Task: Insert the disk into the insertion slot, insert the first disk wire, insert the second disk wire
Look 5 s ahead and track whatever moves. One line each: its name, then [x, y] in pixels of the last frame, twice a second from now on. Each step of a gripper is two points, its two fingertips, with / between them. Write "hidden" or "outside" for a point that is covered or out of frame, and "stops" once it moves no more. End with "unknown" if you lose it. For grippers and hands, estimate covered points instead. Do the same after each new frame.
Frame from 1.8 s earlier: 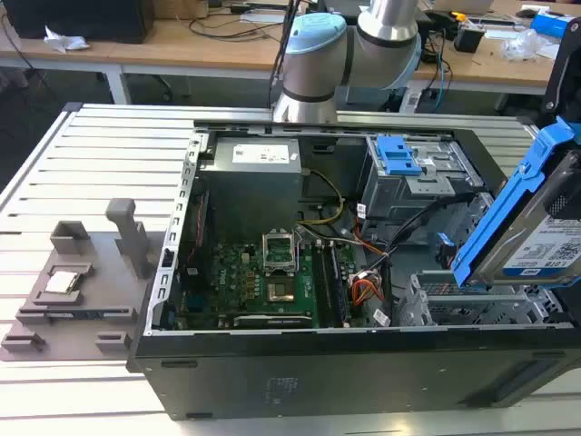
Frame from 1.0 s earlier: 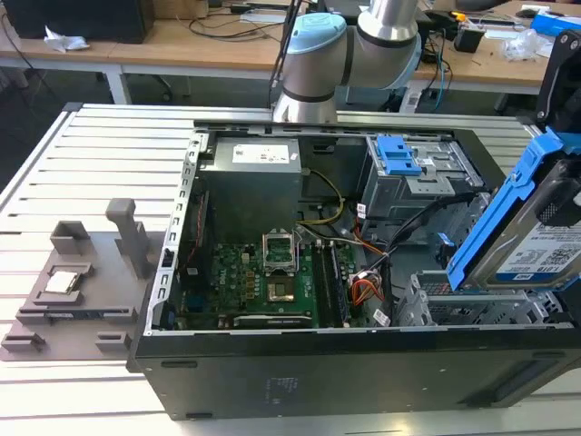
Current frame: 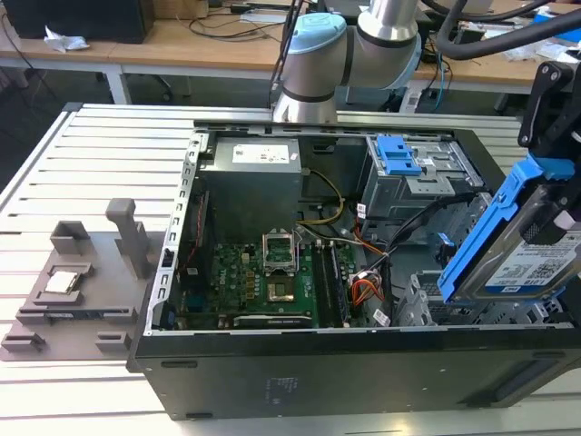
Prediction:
hard disk in blue caddy: [534, 232] [531, 229] [528, 226] [525, 223] [523, 222] [519, 224] [516, 227] [513, 229] [510, 232] stops
gripper: [524, 206]/[542, 231] [521, 208]/[538, 233] [514, 198]/[530, 221] [510, 196]/[526, 219] [508, 198]/[523, 221] [504, 196]/[518, 218] [500, 201]/[514, 223] [496, 204]/[510, 226] [493, 206]/[507, 228] [492, 209]/[505, 231] [490, 213]/[503, 235]

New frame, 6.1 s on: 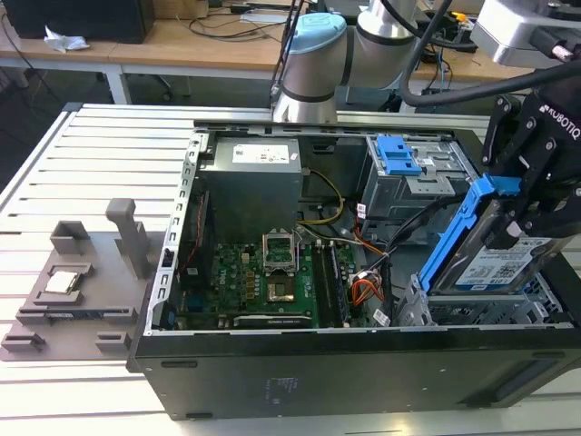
hard disk in blue caddy: [504, 239] [501, 244] [499, 248] [497, 253] [494, 258] [493, 260] [475, 290] [461, 313] stops
gripper: [486, 218]/[499, 240] [484, 222]/[496, 244] [481, 226]/[493, 248] [477, 232]/[489, 254] [474, 237]/[486, 259] [474, 237]/[485, 259] [473, 234]/[487, 262] [473, 234]/[487, 262] [478, 245]/[481, 251] stops

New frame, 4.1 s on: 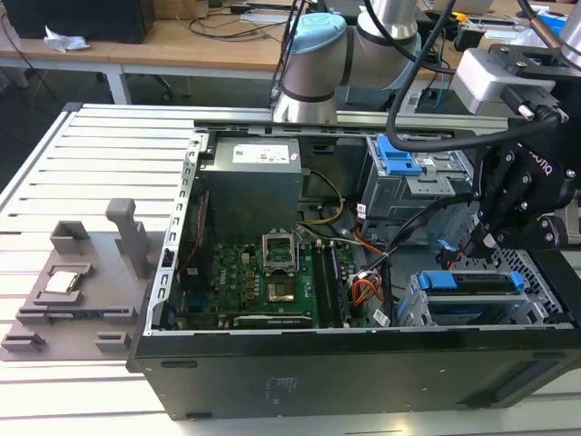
gripper: [478, 245]/[481, 251] [479, 248]/[479, 248] [483, 248]/[484, 249] [495, 249]/[495, 249] [490, 255]/[490, 256] [486, 260]/[486, 261] [484, 263]/[484, 264] [484, 263]/[484, 264] [484, 263]/[484, 264] [485, 263]/[486, 263] [487, 256]/[487, 257]

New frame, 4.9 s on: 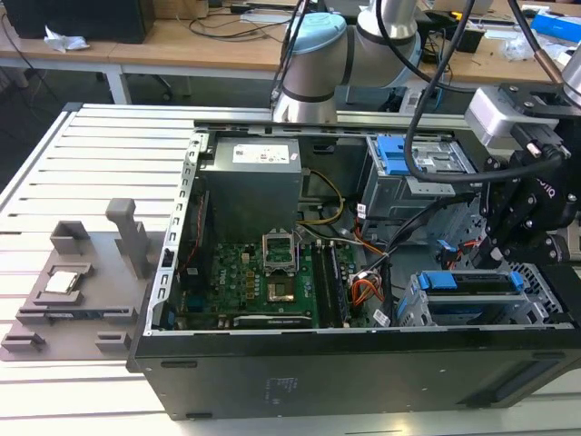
gripper: [487, 258]/[487, 258] [485, 249]/[486, 249] [486, 246]/[486, 246] [487, 242]/[487, 242] [488, 237]/[488, 237] [498, 236]/[498, 236] [498, 236]/[498, 236] [495, 232]/[501, 241] [492, 227]/[505, 246] [499, 225]/[512, 243] [510, 231]/[525, 248]

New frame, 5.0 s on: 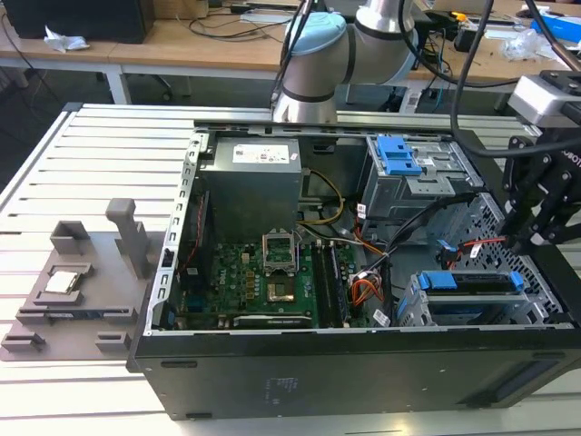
red-wired power cable with black connector: [486, 243] [486, 243] [486, 242] [488, 242] [488, 241] [484, 241] [480, 243] [481, 249] stops
gripper: [510, 231]/[525, 248] [513, 231]/[528, 248] [517, 236]/[523, 243] [518, 237]/[522, 242] [519, 235]/[524, 240] [513, 236]/[517, 240] [506, 240]/[509, 245] [509, 251]/[513, 256] stops

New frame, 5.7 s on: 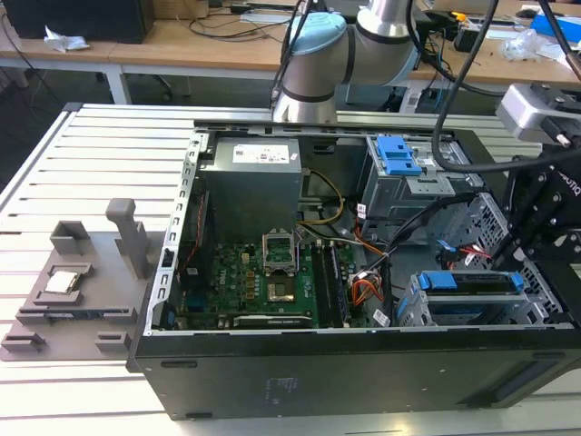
gripper: [506, 256]/[509, 261] [502, 260]/[505, 265] [498, 262]/[501, 267] [496, 262]/[498, 268] [494, 263]/[497, 268] [493, 264]/[496, 269] [492, 265]/[495, 270] [492, 266]/[494, 271] [490, 266]/[494, 273] [494, 258]/[500, 269] [499, 251]/[506, 262]

